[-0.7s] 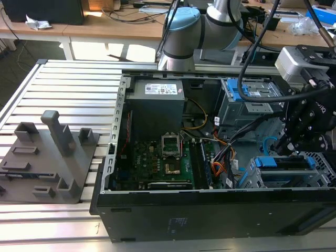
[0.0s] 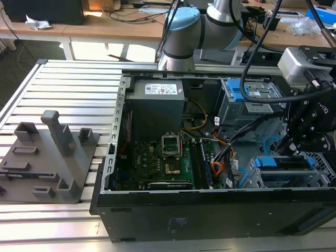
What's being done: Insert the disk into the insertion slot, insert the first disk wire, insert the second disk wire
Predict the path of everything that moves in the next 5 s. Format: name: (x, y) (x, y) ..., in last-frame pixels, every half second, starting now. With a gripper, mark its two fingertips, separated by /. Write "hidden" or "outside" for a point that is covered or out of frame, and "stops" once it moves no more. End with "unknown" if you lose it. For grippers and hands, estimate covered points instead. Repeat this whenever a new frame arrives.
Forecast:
gripper: (279, 145)/(280, 148) (279, 150)/(280, 153) stops

